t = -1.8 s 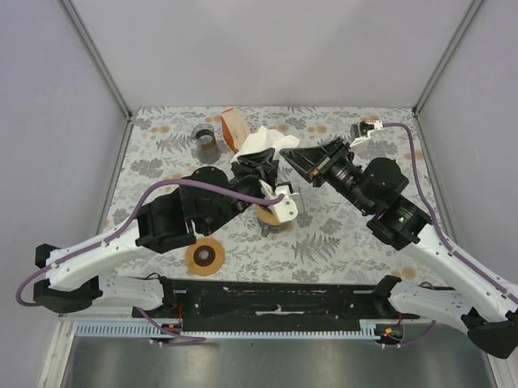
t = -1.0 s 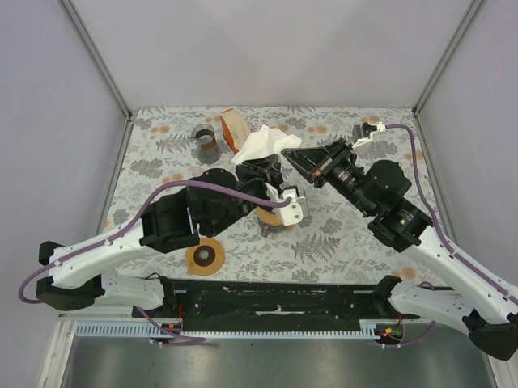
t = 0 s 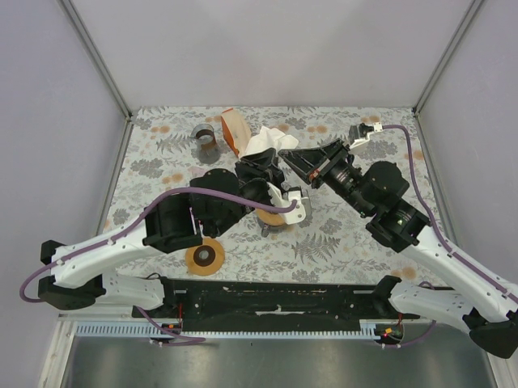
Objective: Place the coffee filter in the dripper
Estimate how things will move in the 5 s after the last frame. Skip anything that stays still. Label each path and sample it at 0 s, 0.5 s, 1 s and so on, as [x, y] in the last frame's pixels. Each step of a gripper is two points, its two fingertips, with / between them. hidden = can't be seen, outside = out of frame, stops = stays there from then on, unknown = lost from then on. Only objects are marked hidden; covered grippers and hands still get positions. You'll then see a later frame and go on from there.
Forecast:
white paper coffee filter: [268, 143] [266, 143] [266, 141] [263, 138] [264, 138] [264, 138] [268, 131] [268, 131] [262, 130] [266, 126] [276, 127]
robot's left gripper: [276, 151]/[277, 157] [277, 152]/[279, 162] [279, 150]/[281, 158] [279, 148]/[280, 153] [277, 145]/[279, 154] [279, 152]/[279, 152] [270, 136]/[270, 136] [273, 140]/[273, 140] [273, 140]/[273, 140] [269, 129]/[269, 129] [269, 123]/[269, 123]
robot's right gripper: [280, 151]/[280, 151] [281, 151]/[281, 151] [282, 150]/[282, 150] [282, 150]/[282, 150] [283, 147]/[283, 147] [282, 149]/[282, 149] [290, 140]/[297, 140] [274, 144]/[287, 142] [272, 134]/[279, 133] [287, 130]/[287, 130] [282, 130]/[292, 128]

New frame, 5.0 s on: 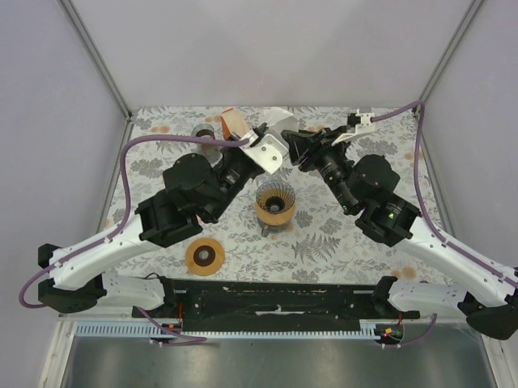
white paper coffee filter: [276, 126] [276, 136] [277, 156] [272, 185] [271, 190] [274, 193] [274, 193] [272, 191] stops
robot's left gripper: [268, 124]/[268, 124] [264, 116]/[264, 116] [247, 129]/[262, 141] [240, 167]/[257, 175] [249, 183]/[265, 188] [251, 188]/[259, 190] [256, 192]/[256, 192] [255, 191]/[257, 191] [243, 176]/[255, 178] [243, 192]/[256, 192] [246, 194]/[256, 195]
robot's right gripper: [284, 131]/[293, 129] [290, 127]/[290, 127] [289, 153]/[289, 153] [280, 183]/[280, 183] [280, 189]/[280, 189] [284, 193]/[284, 193] [278, 183]/[289, 178] [273, 197]/[273, 197] [275, 207]/[275, 207] [272, 210]/[272, 210] [270, 209]/[270, 209]

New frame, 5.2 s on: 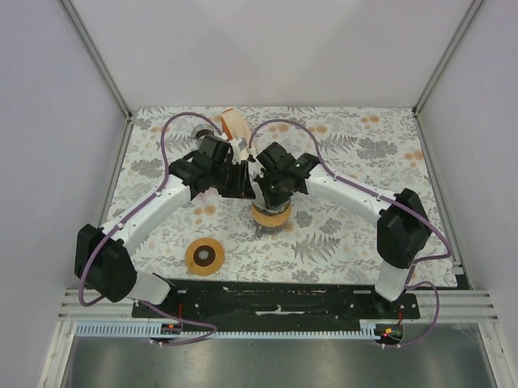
robot's left gripper: [248, 196]/[255, 196] [248, 196]/[254, 196] [249, 196]/[254, 197] [245, 196]/[254, 196] [250, 195]/[254, 196] [249, 197]/[254, 198] [246, 196]/[256, 197] [245, 192]/[257, 194] [242, 183]/[256, 186] [203, 152]/[224, 154] [171, 163]/[193, 161]
robot's right gripper: [268, 207]/[268, 207] [266, 192]/[266, 192] [270, 206]/[270, 206] [268, 208]/[268, 208] [268, 205]/[268, 205] [267, 191]/[267, 191] [271, 189]/[272, 187] [270, 191]/[273, 188] [267, 194]/[271, 189] [237, 239]/[238, 224] [244, 238]/[240, 227]

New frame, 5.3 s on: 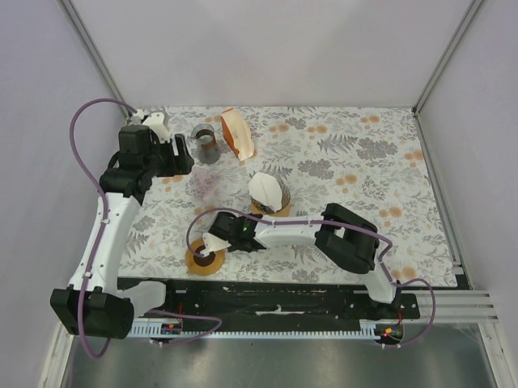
white paper coffee filter: [265, 192] [310, 179] [337, 175] [337, 175] hidden hidden hidden hidden hidden hidden hidden
wood-collared glass dripper on server: [270, 205] [311, 196] [335, 194] stops
small glass carafe with brown band: [206, 143] [206, 143] [206, 143] [214, 153] [232, 174] [252, 197] [255, 201] [258, 204] stops
translucent pink cone dripper: [206, 183] [206, 183] [206, 183] [206, 185] [206, 192] [206, 199] [203, 196] [199, 192] [198, 193] [200, 200] [201, 206]
robot's left gripper: [171, 162]/[193, 161] [177, 157]/[197, 156] [181, 147]/[201, 144] [194, 134]/[204, 133] [205, 146]/[205, 146] [244, 183]/[244, 183] [254, 189]/[259, 193] [230, 152]/[246, 158] [182, 167]/[201, 160] [171, 176]/[191, 166] [186, 188]/[186, 188]
robot's right gripper: [253, 229]/[250, 218] [293, 214]/[292, 203] [299, 211]/[301, 195] [288, 206]/[296, 185] [284, 199]/[296, 177] [284, 194]/[300, 172] [287, 192]/[304, 170] [289, 191]/[307, 168] [289, 190]/[311, 167] [291, 193]/[312, 170] [291, 194]/[312, 170]

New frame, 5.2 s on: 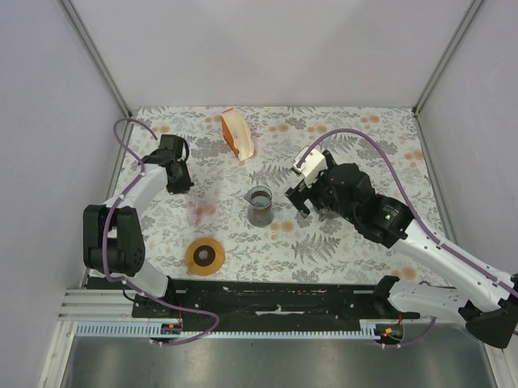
translucent pink cone dripper: [202, 208] [212, 195] [221, 178] [232, 188] [252, 185] [259, 184] [258, 184] [257, 179] [265, 168] [274, 178] [271, 206]
wooden ring holder: [205, 256] [205, 256] [205, 256] [205, 256] [205, 256] [205, 256] [205, 256] [205, 256] [205, 256] [205, 255] [209, 232]
robot's left gripper: [186, 192]/[186, 192] [204, 181]/[204, 181] [216, 159]/[216, 159] [219, 160]/[229, 164] [196, 152]/[217, 156] [194, 161]/[215, 164] [197, 186]/[213, 193] [199, 216]/[208, 227] [200, 243]/[205, 256] [203, 249]/[203, 250] [205, 203]/[205, 203]
robot's right gripper: [291, 194]/[312, 171] [268, 194]/[287, 170] [230, 179]/[246, 161] [240, 178]/[240, 178] [266, 176]/[266, 176] [269, 179]/[269, 179] [268, 182]/[268, 182] [267, 171]/[267, 171] [274, 157]/[274, 157] [286, 165]/[286, 165] [279, 216]/[279, 216]

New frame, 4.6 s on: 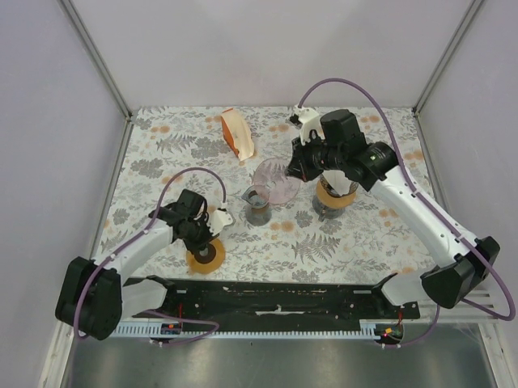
translucent pink cone dripper: [276, 181] [269, 213] [262, 245] stops
wooden ring holder: [206, 255] [210, 225] [215, 195] [223, 192] [229, 190] [230, 185] [230, 180] [238, 181] [257, 181] [265, 183] [260, 190]
robot's left gripper: [203, 247]/[203, 247] [208, 188]/[208, 188] [211, 188]/[211, 188] [214, 187]/[214, 187] [233, 184]/[233, 184] [235, 175]/[235, 175] [237, 178]/[237, 178] [237, 180]/[237, 180] [214, 168]/[226, 169] [189, 167]/[205, 169] [186, 168]/[203, 169]
robot's right gripper: [287, 172]/[287, 172] [277, 232]/[277, 232] [271, 238]/[271, 238] [266, 243]/[274, 237] [262, 203]/[276, 182] [242, 177]/[257, 153] [233, 173]/[246, 149] [237, 170]/[243, 159] [273, 175]/[281, 166] [268, 179]/[275, 171] [263, 191]/[269, 183]

